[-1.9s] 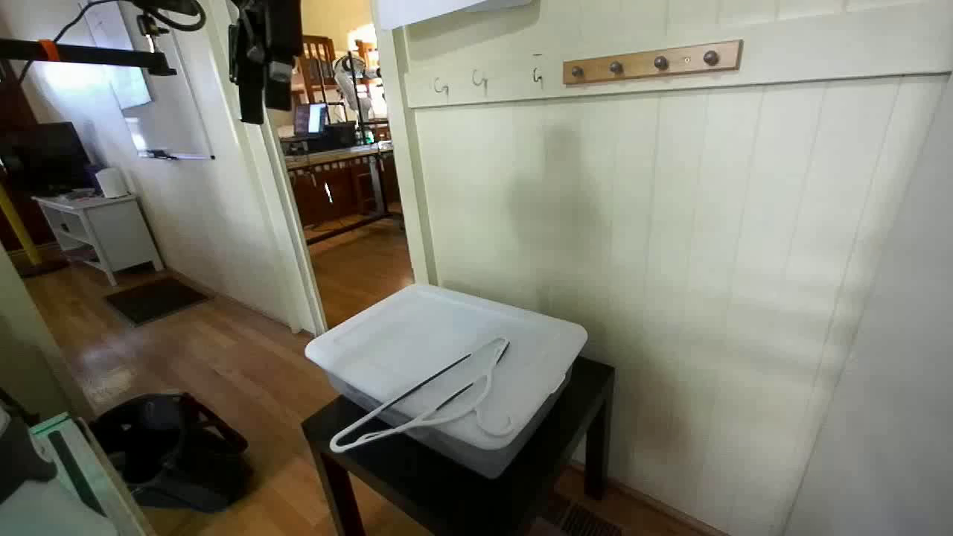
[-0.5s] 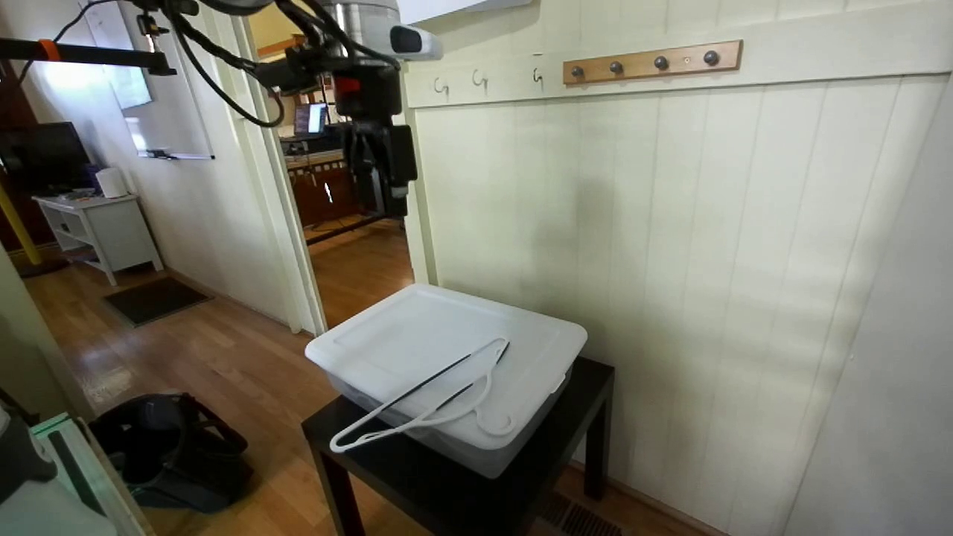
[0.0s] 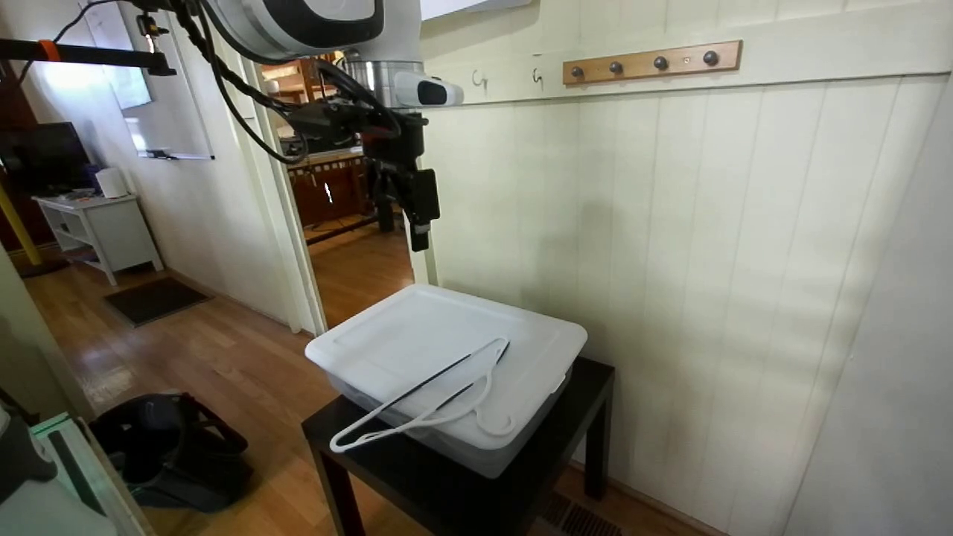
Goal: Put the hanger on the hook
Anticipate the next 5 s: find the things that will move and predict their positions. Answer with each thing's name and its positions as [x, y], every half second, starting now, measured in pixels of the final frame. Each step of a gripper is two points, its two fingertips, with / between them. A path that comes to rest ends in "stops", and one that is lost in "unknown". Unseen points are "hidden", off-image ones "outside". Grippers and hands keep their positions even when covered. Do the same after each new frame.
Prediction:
gripper: [420, 248]/[389, 233] [440, 246]/[409, 230] [458, 290]/[433, 271] [475, 322]/[453, 301] [488, 353]/[461, 332] [494, 356]/[466, 335] [496, 363]/[466, 344] [502, 368]/[470, 355] [500, 366]/[484, 361] [490, 357]/[484, 356] [482, 343]/[476, 344]

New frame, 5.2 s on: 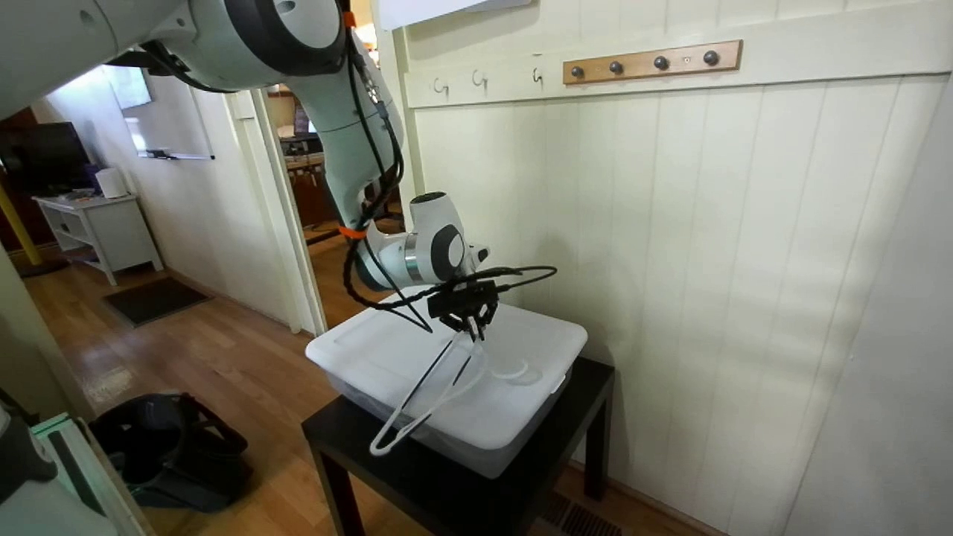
white plastic hanger: [447, 384] [467, 388] [478, 389] stops
gripper: [482, 336]/[476, 338] [477, 337]/[472, 339] [477, 338]/[472, 342] [477, 338]/[472, 342] [479, 337]/[471, 342] [486, 322]/[460, 337] [482, 326]/[456, 348] [492, 328]/[463, 349] [498, 349]/[461, 363] [495, 366]/[456, 374] [499, 367]/[466, 372]

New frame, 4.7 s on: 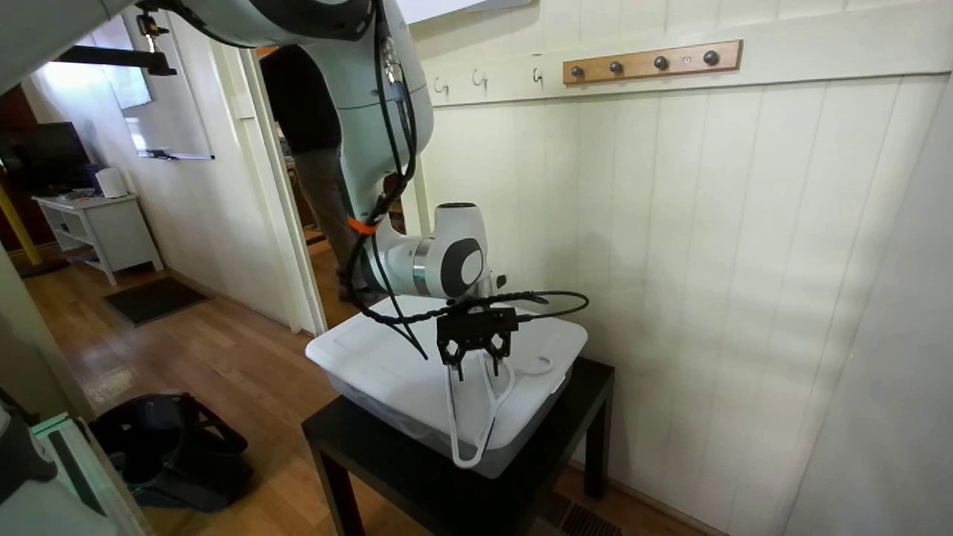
white plastic hanger: [482, 392] [482, 392] [482, 392] [492, 373] [500, 342] [497, 290] [494, 257] [488, 225] [477, 193] [464, 167] [457, 137]
gripper: [495, 371]/[463, 376] [497, 365]/[472, 370] [494, 368]/[479, 371] [494, 364]/[488, 365] [501, 328]/[496, 331] [499, 273]/[496, 277] [490, 246]/[488, 251] [479, 217]/[478, 222] [465, 188]/[465, 193] [450, 164]/[451, 169] [441, 134]/[442, 140]

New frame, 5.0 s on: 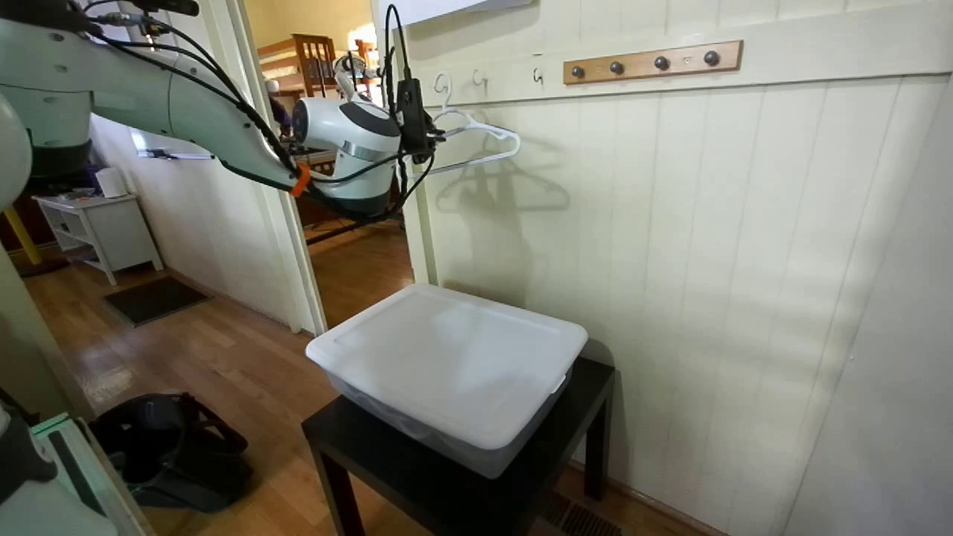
white plastic hanger: [457, 137] [453, 122] [452, 121] [451, 118] [452, 117] [451, 122] [452, 128] [452, 136] [450, 143] stops
gripper: [441, 134]/[442, 140] [435, 120]/[436, 125] [436, 120]/[436, 125] [431, 116]/[432, 122] [436, 116]/[437, 121] [434, 121]/[435, 126] [437, 124]/[438, 129] [434, 133]/[435, 138] [435, 140]/[435, 151] [428, 135]/[427, 163] [421, 146]/[415, 175]

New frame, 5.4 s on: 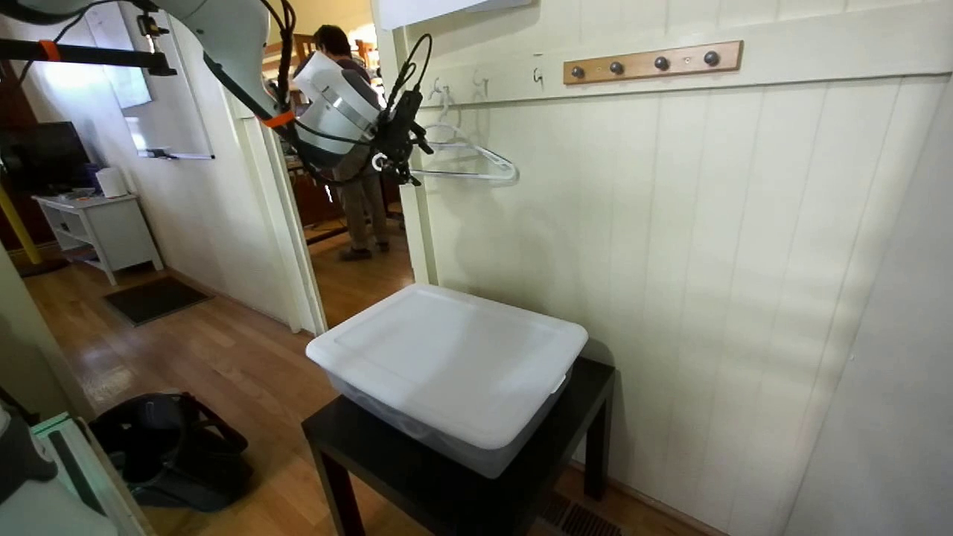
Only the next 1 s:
gripper: [430, 154]/[419, 183] [430, 171]/[407, 197] [437, 180]/[403, 203]

